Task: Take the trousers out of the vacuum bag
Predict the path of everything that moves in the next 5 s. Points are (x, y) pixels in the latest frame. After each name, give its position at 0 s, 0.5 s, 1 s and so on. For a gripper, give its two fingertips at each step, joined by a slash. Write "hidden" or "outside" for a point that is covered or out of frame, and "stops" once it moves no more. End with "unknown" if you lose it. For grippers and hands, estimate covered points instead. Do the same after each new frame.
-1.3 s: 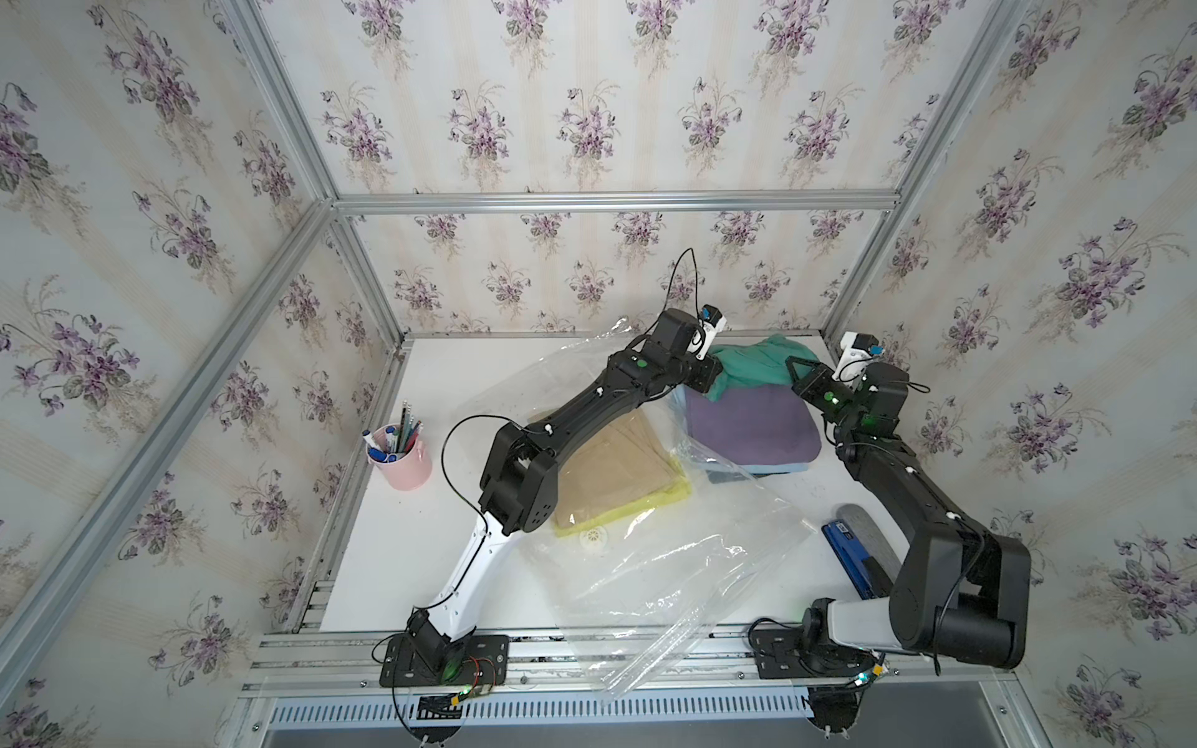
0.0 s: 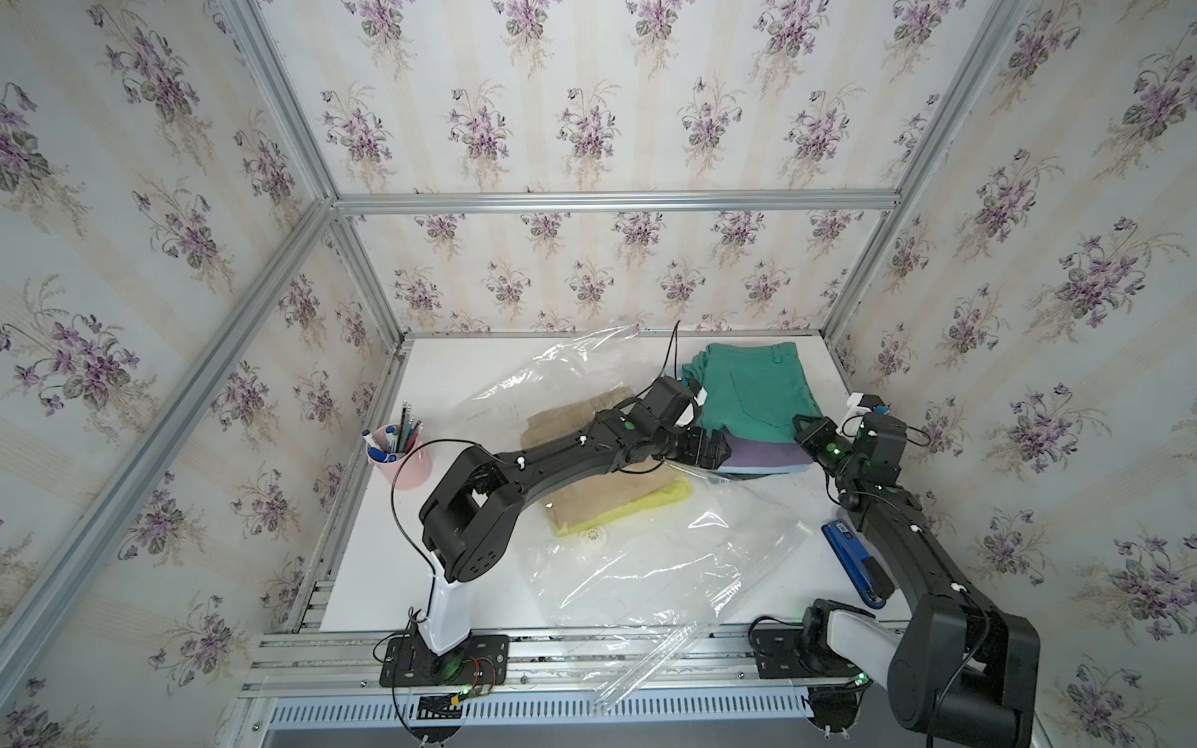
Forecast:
robot's left gripper: (687, 446)/(729, 454) (727, 448)/(728, 447) (724, 447)/(725, 447) (719, 434)/(720, 433) (698, 407)/(699, 406) (655, 383)/(665, 380) (678, 399)/(716, 401) (698, 397)/(731, 398) (711, 385)/(724, 385) (709, 369)/(719, 369) (725, 391)/(743, 392)
robot's right gripper: (797, 419)/(799, 421) (796, 416)/(798, 418) (794, 418)/(796, 420) (793, 419)/(795, 421) (796, 421)/(798, 423) (801, 426)/(803, 429) (800, 438)/(802, 441) (799, 440)/(801, 442) (799, 438)/(802, 440) (797, 435)/(799, 437) (813, 434)/(827, 448)

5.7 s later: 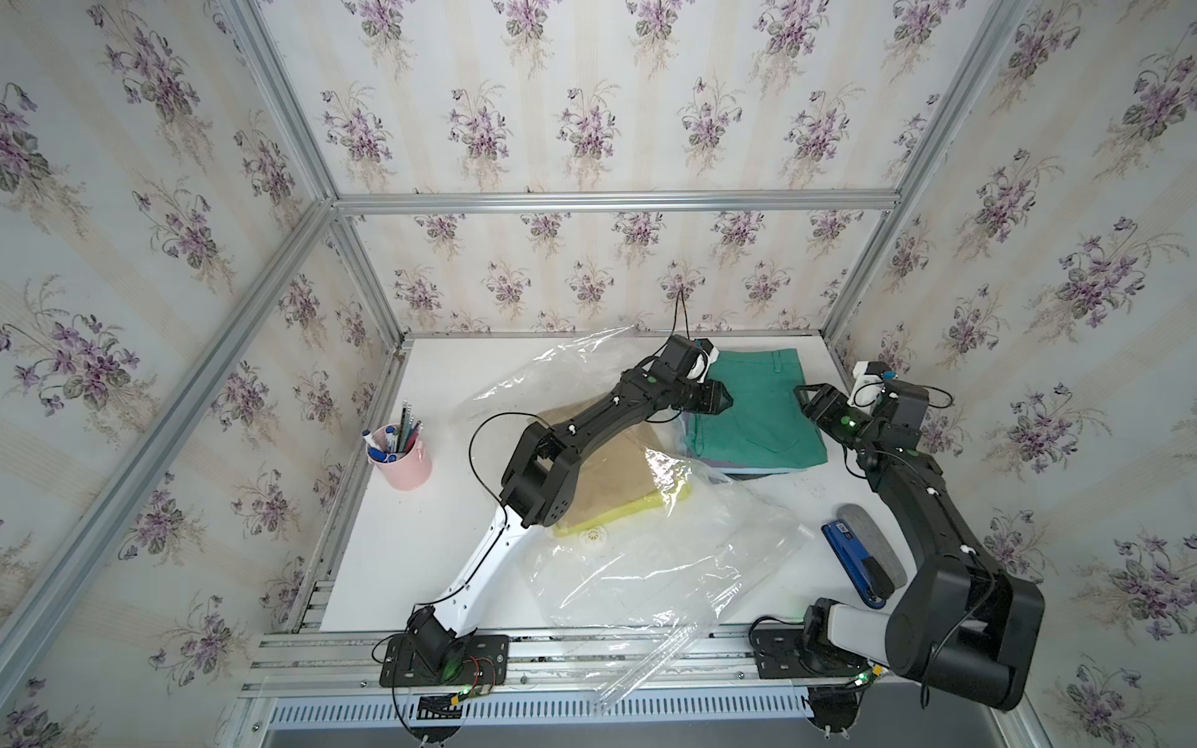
tan trousers: (598, 460) (598, 460) (598, 460) (598, 460) (598, 460) (595, 454) (591, 417) stops
yellow trousers: (606, 471) (606, 471) (606, 471) (606, 471) (606, 471) (602, 466) (595, 430) stops
clear plastic vacuum bag: (623, 496) (623, 496) (623, 496) (623, 496) (623, 496) (619, 488) (606, 466) (605, 466) (604, 466) (602, 463) (600, 453)
robot's left gripper: (713, 401)/(732, 403) (708, 406)/(728, 408) (708, 414)/(729, 416) (689, 390)/(730, 399) (626, 449)/(669, 464) (583, 476)/(625, 478) (577, 435)/(616, 429) (605, 447)/(645, 458) (632, 511)/(667, 554) (638, 517)/(669, 550) (650, 488)/(652, 489)
robot's right gripper: (796, 389)/(815, 405) (775, 380)/(786, 390) (761, 373)/(772, 382) (774, 364)/(791, 375) (734, 411)/(754, 421) (696, 441)/(720, 446) (697, 441)/(721, 444) (704, 442)/(726, 443) (712, 450)/(736, 450) (715, 461)/(738, 461) (690, 511)/(697, 506)

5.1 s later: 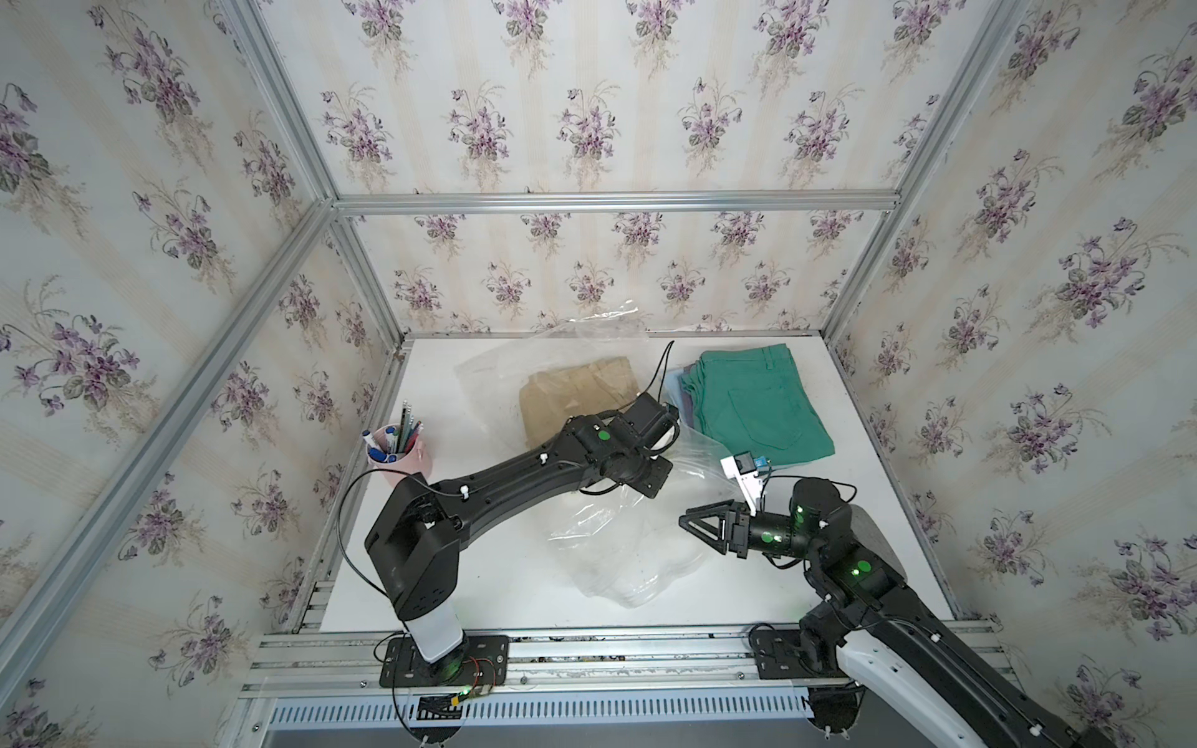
tan trousers: (585, 415) (585, 415) (585, 415) (585, 415) (585, 415) (586, 415) (587, 415) (589, 417) (598, 431) (606, 444) (606, 445)
yellow trousers: (593, 428) (593, 428) (593, 428) (593, 428) (593, 428) (594, 429) (594, 430) (596, 431) (603, 442) (608, 451) (608, 451)
robot's left gripper: (653, 475)/(655, 475) (648, 428)/(650, 428) (651, 431)/(653, 432) (647, 432)/(648, 433) (649, 431)/(650, 432) (653, 425)/(654, 426) (644, 428)/(646, 430) (639, 425)/(640, 426) stops
robot's right gripper: (680, 521)/(686, 515) (640, 531)/(649, 527) (629, 492)/(639, 496) (636, 448)/(643, 455) (646, 438)/(653, 445) (642, 430)/(650, 439) (639, 426)/(639, 427) (642, 423)/(643, 424) (650, 432)/(651, 433) (659, 459)/(666, 464) (649, 456)/(664, 468)

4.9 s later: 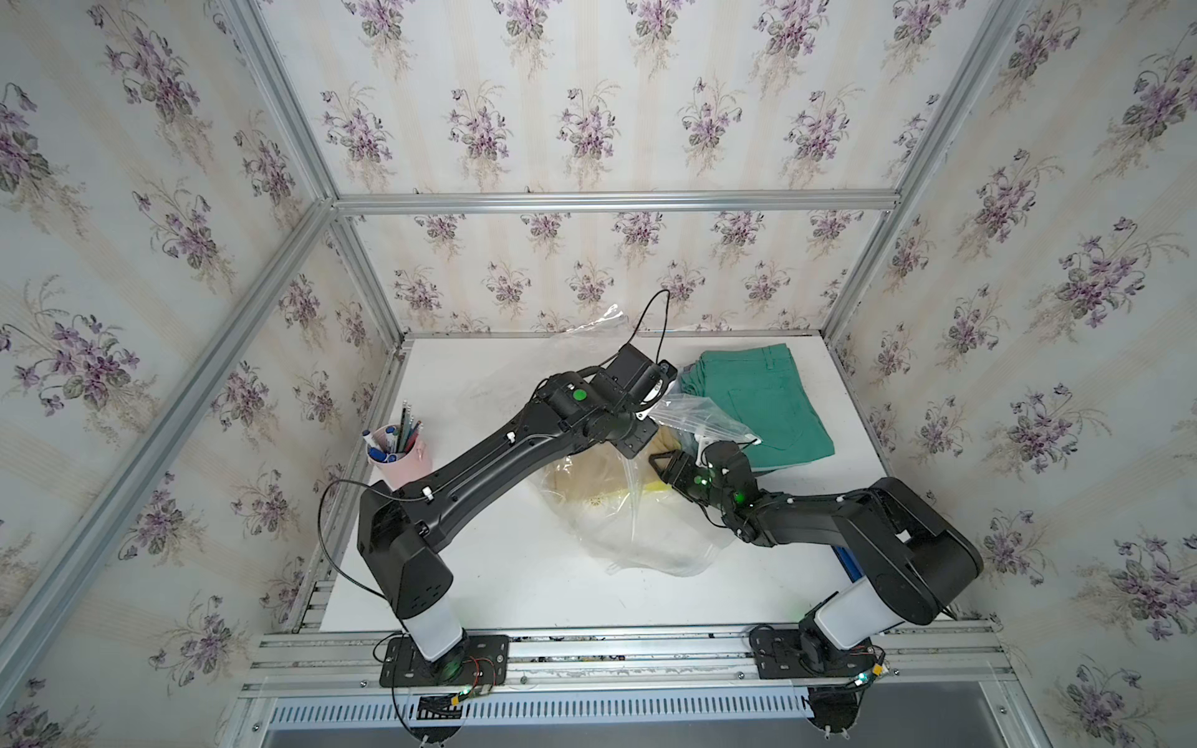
tan trousers: (606, 445) (606, 445) (609, 450) (631, 460) (649, 486) (656, 495) (655, 493) (649, 492) (643, 487) (637, 482) (652, 477)
yellow trousers: (608, 451) (608, 451) (612, 451) (618, 454) (627, 471) (630, 476) (627, 474) (621, 470) (609, 455) (597, 437) (572, 431)
clear plastic vacuum bag: (615, 447) (615, 447) (620, 447) (634, 453) (653, 472) (659, 486) (659, 488) (654, 485) (643, 472) (631, 456) (606, 445)
robot's left gripper: (634, 426)/(636, 427) (634, 425)/(636, 427) (624, 415)/(625, 416) (624, 409)/(625, 410) (651, 435)/(655, 439) (634, 463)/(659, 490) (583, 450)/(631, 475) (571, 434)/(611, 434) (588, 434)/(620, 432) (567, 415)/(596, 409) (530, 409)/(557, 400)
robot's right gripper: (651, 458)/(666, 470) (641, 447)/(651, 456) (644, 430)/(647, 432) (662, 430)/(664, 431) (687, 466)/(690, 467) (699, 467)/(702, 469) (696, 479)/(699, 481) (686, 483)/(689, 483) (682, 481)/(685, 482) (677, 475)/(680, 476) (686, 469)/(688, 469)

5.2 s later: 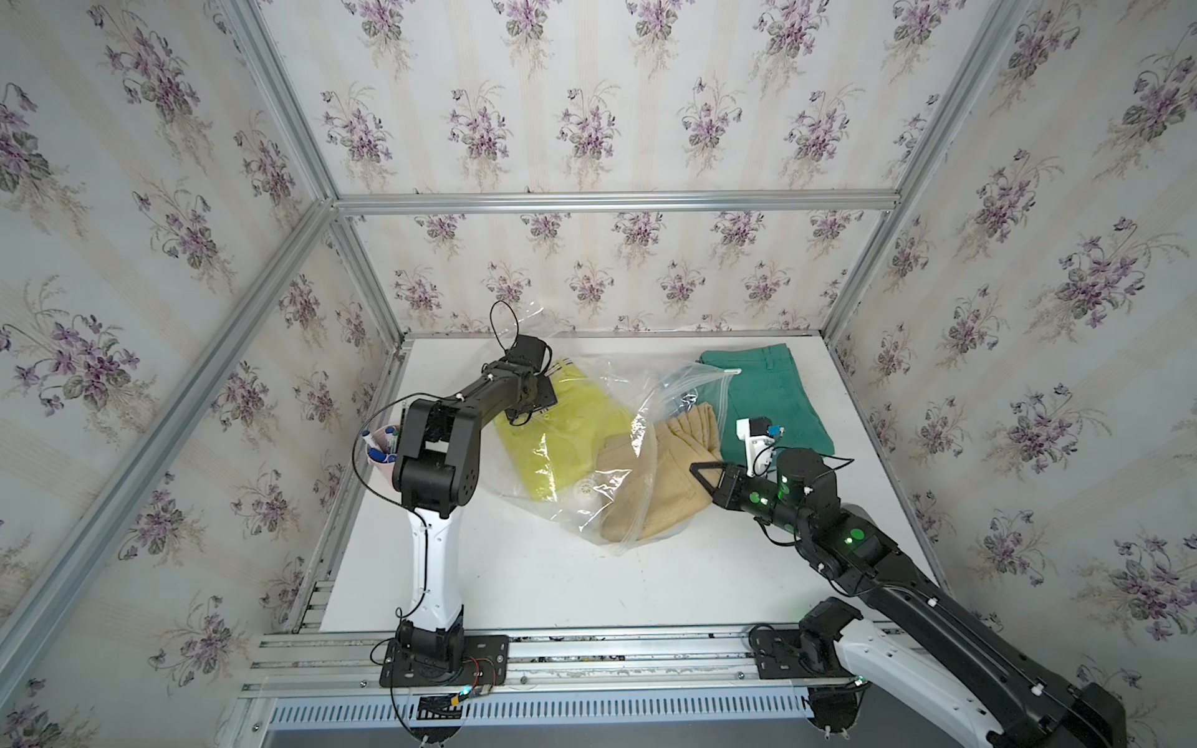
tan trousers: (658, 475) (697, 466) (703, 466) (706, 464) (710, 460) (714, 457) (716, 454) (719, 451) (725, 444) (743, 428) (762, 410)
robot's left gripper: (519, 410)/(546, 400) (503, 415)/(532, 406) (517, 398)/(557, 388) (601, 392)/(643, 406) (673, 461)/(710, 509) (700, 464)/(739, 510) (690, 483)/(720, 519) (689, 495)/(702, 510) (689, 492)/(695, 498) (690, 464)/(697, 470) (707, 442)/(713, 450)
robot's right gripper: (693, 467)/(696, 468) (721, 453)/(725, 454) (727, 457)/(731, 457) (724, 452)/(728, 453) (732, 437)/(736, 438) (739, 436)/(743, 437) (749, 433)/(752, 434) (752, 432)/(756, 433) (754, 426)/(758, 428) (767, 389)/(770, 390) (791, 359)/(794, 359)

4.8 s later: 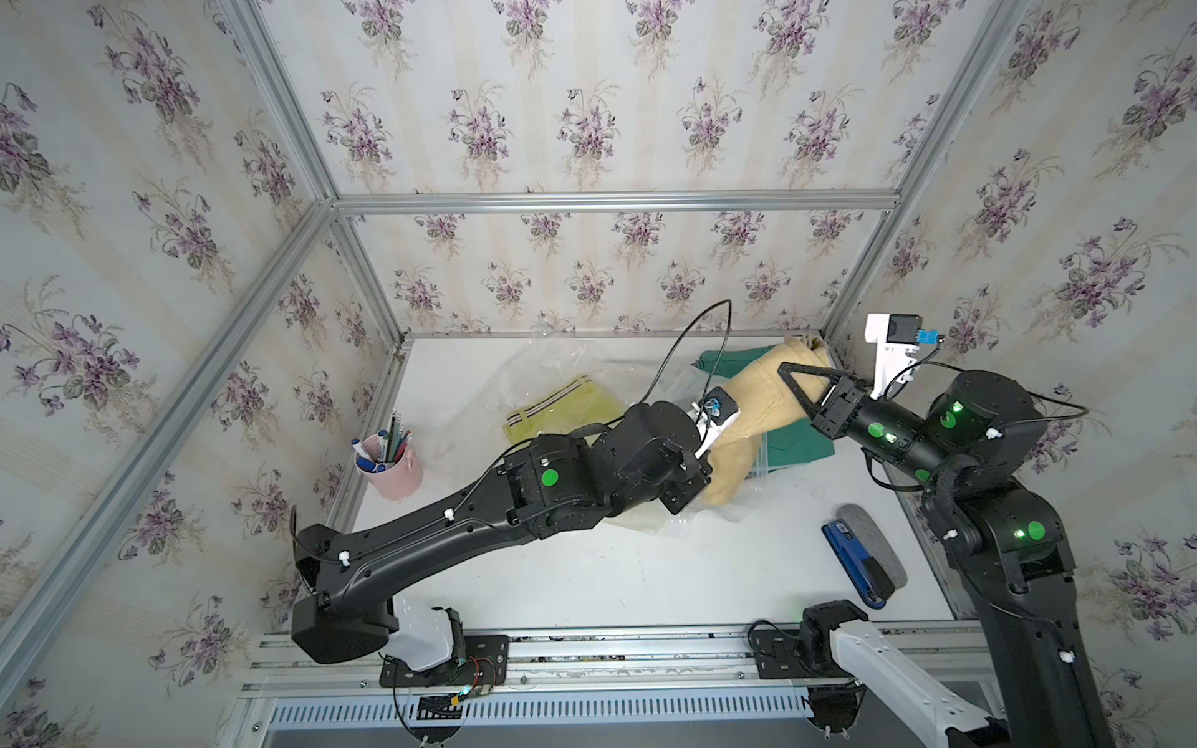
tan trousers: (757, 411) (770, 406) (782, 401) (796, 391) (805, 348) (767, 294) (750, 291) (740, 311) (734, 332) (751, 354) (755, 381)
yellow trousers: (580, 443) (584, 448) (588, 452) (593, 456) (600, 461) stops
clear plastic vacuum bag: (608, 443) (614, 450) (619, 456) (624, 461) (633, 466) (645, 477) stops
robot's left gripper: (701, 445)/(707, 452) (723, 454)/(730, 463) (737, 448)/(764, 483) (765, 458)/(767, 461) (769, 413)/(774, 419) (719, 343)/(724, 347) (696, 307)/(701, 311) (683, 297)/(688, 300) (698, 319)/(703, 322) (722, 341)/(726, 345) (710, 386)/(729, 403)
robot's right gripper: (784, 366)/(787, 366) (793, 359)/(796, 359) (796, 359)/(799, 359) (807, 350)/(811, 351) (825, 301)/(829, 301) (778, 254)/(782, 255) (770, 243)/(772, 244) (755, 251)/(756, 252) (769, 299)/(770, 301) (793, 330)/(794, 332) (799, 379)/(800, 381)

